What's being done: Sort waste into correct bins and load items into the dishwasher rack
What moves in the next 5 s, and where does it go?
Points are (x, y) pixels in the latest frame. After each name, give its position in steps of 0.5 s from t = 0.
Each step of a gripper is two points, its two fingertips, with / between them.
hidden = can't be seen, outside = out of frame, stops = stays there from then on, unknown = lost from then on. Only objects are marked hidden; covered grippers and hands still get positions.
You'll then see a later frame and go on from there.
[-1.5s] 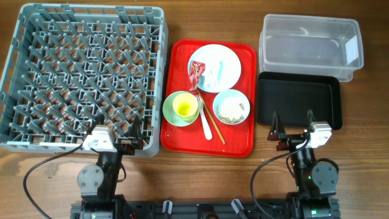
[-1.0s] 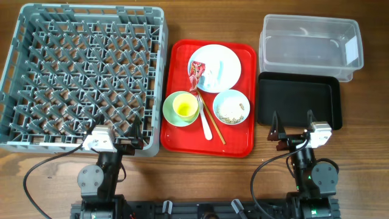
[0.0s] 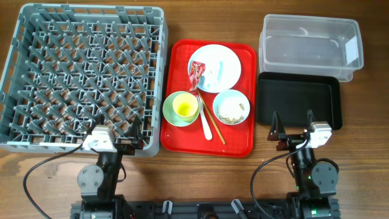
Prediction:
crumpled white napkin: (212, 74) (212, 74) (212, 74) (212, 74) (219, 70) (251, 54) (287, 56) (294, 57) stops
red wrapper: (196, 74) (196, 74) (196, 74) (196, 74) (196, 74) (197, 74) (196, 74) (198, 77) (244, 65) (278, 57) (278, 57)
robot's left gripper: (104, 115)/(136, 117) (103, 117)/(134, 117) (98, 113)/(130, 107) stops
robot's right gripper: (276, 112)/(307, 111) (275, 112)/(307, 112) (265, 82)/(295, 82) (224, 46)/(254, 40) (206, 66)/(221, 68) (271, 28)/(275, 30) (198, 46)/(224, 41) (194, 77)/(203, 80) (266, 37)/(270, 38) (233, 76)/(257, 78) (211, 111)/(221, 110)

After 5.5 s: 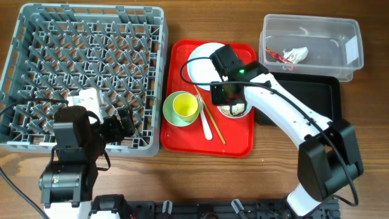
light blue bowl: (234, 101) (234, 102) (238, 100) (238, 108) (238, 108) (253, 100) (272, 90) (281, 88) (267, 73) (245, 69) (224, 70)
rice and food scraps: (233, 105) (233, 106) (237, 105) (238, 113) (238, 113) (256, 106) (279, 99) (285, 104) stops
robot's right gripper: (220, 99)/(221, 99) (209, 104)/(221, 104) (220, 96)/(220, 96) (214, 111)/(227, 110) (219, 109)/(221, 109) (235, 82)/(235, 82) (269, 79)/(269, 79) (290, 75)/(290, 75) (270, 79)/(270, 79) (191, 78)/(194, 77) (193, 79)/(207, 71)

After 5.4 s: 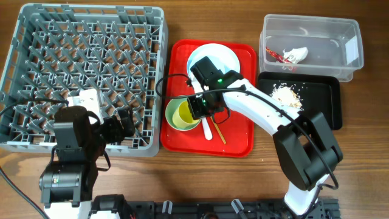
yellow cup: (186, 114) (182, 93) (179, 81) (180, 82) (172, 78) (136, 88) (105, 109) (104, 112) stops
green bowl: (184, 113) (184, 113) (184, 113) (184, 113) (184, 113) (184, 113) (184, 113) (184, 113) (184, 113) (184, 113) (180, 102)
robot's left gripper: (98, 115)/(130, 109) (119, 95)/(148, 94) (164, 83)/(172, 96) (170, 83)/(176, 96) (170, 82)/(174, 93) (127, 100)/(138, 98) (91, 123)/(107, 117) (87, 121)/(116, 110) (105, 91)/(136, 85) (184, 101)/(207, 109) (197, 117)/(199, 118)
robot's right gripper: (194, 114)/(194, 114) (194, 79)/(195, 79) (181, 83)/(181, 83) (181, 85)/(181, 85) (179, 84)/(182, 85) (218, 84)/(235, 87) (241, 78)/(263, 79) (242, 80)/(264, 81) (246, 79)/(273, 81) (259, 77)/(287, 84) (259, 78)/(287, 85)

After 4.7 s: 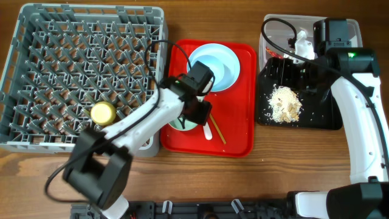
light blue bowl: (207, 71) (207, 71) (207, 71) (207, 71) (207, 71) (207, 71) (207, 71) (207, 71) (203, 67) (194, 57) (146, 30)
green bowl: (184, 113) (178, 97) (166, 78) (123, 52) (107, 58) (102, 69) hidden (101, 71) stops
light blue plate: (213, 67) (213, 67) (213, 67) (213, 67) (213, 67) (213, 67) (213, 67) (213, 67) (210, 68) (203, 69) (203, 69)
robot's left gripper: (190, 113)/(205, 118) (198, 117)/(198, 117) (182, 74)/(182, 74) (125, 44)/(126, 44) (97, 61)/(97, 54) (80, 66)/(87, 52) (182, 45)/(211, 55) (212, 72)/(227, 78) (212, 81)/(216, 82) (214, 60)/(214, 60) (152, 25)/(152, 25)
robot's right gripper: (259, 78)/(287, 84) (259, 79)/(287, 86) (259, 79)/(287, 86) (259, 79)/(287, 86) (259, 79)/(287, 86) (260, 80)/(288, 87) (279, 83)/(309, 95) (297, 84)/(326, 102) stops

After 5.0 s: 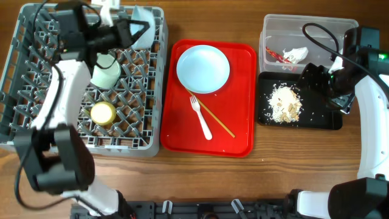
light blue bowl: (143, 28) (135, 35) (135, 33) (136, 31) (133, 33) hidden hidden hidden (121, 44) stops
robot's left gripper: (150, 25)/(150, 25) (136, 29)/(136, 29) (135, 28)/(135, 28) (135, 25)/(135, 25) (137, 26)/(138, 26) (94, 34)/(96, 23) (129, 64)/(150, 48) (175, 95)/(201, 91) (180, 121)/(204, 116) (189, 119)/(197, 117) (194, 117)/(194, 117)

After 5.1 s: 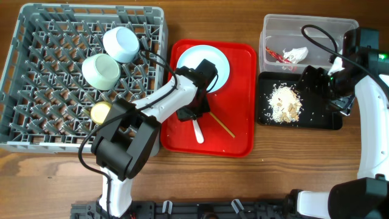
white plastic fork: (195, 120) (160, 85) (152, 87) (152, 85) stops
wooden chopstick: (210, 113) (210, 113) (210, 113) (210, 113) (210, 113) (208, 116) (200, 108) (167, 88) (146, 81) stops
light blue plate: (203, 69) (203, 69) (203, 69) (203, 69) (203, 69) (205, 68) (209, 65) stops
robot's left gripper: (194, 117)/(194, 117) (164, 76)/(164, 76) (139, 73)/(150, 74) (170, 82)/(191, 81) (194, 111)/(209, 106) (201, 113)/(208, 110) (203, 112)/(203, 112) (162, 70)/(162, 70) (149, 68)/(156, 70) (179, 48)/(200, 57) (211, 83)/(223, 95)

